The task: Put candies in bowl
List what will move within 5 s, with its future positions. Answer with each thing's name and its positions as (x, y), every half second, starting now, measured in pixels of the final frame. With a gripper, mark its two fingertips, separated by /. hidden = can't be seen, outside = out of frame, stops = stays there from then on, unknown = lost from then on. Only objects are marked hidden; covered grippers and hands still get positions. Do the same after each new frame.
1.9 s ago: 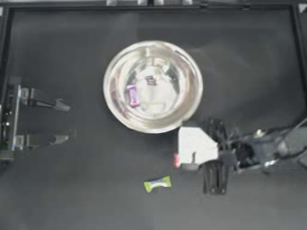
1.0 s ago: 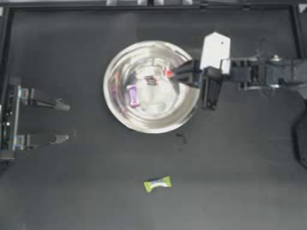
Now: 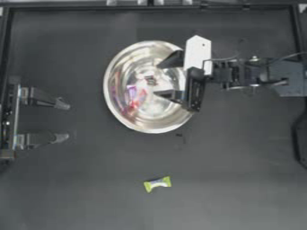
red and white wrapped candy: (138, 99) (146, 102) (152, 105) stops
left gripper: (70, 107)/(69, 136) (76, 108)/(75, 137) (83, 109)/(82, 138) (102, 114)/(102, 145) (131, 131)/(131, 161) (149, 144)/(148, 174) (154, 156)/(153, 184) (157, 165)/(155, 190) (158, 174)/(156, 191) (158, 181)/(156, 189) (159, 179)/(157, 186)
right gripper: (156, 66)/(153, 93) (182, 89)/(181, 119) (211, 106)/(213, 139) (237, 106)/(239, 139) (244, 107)/(247, 139) (247, 107)/(250, 140) stops

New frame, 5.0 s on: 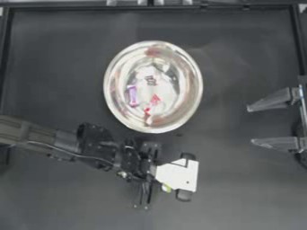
green wrapped candy: (160, 183) hidden hidden hidden (164, 80) stops
left gripper: (159, 179)/(157, 186) (154, 139)/(153, 146) (153, 92)/(154, 99) (153, 68)/(155, 86) (152, 62)/(155, 90) (149, 70)/(152, 98) (129, 83)/(129, 113) (108, 87)/(111, 116) (92, 97)/(93, 126) (73, 99)/(73, 127) (61, 96)/(60, 125)
right gripper: (247, 109)/(251, 141) (247, 110)/(251, 142) (247, 110)/(251, 142) (247, 110)/(251, 143) (247, 110)/(251, 143) (247, 110)/(251, 143) (247, 104)/(250, 136) (247, 102)/(249, 133) (241, 100)/(244, 132) stops

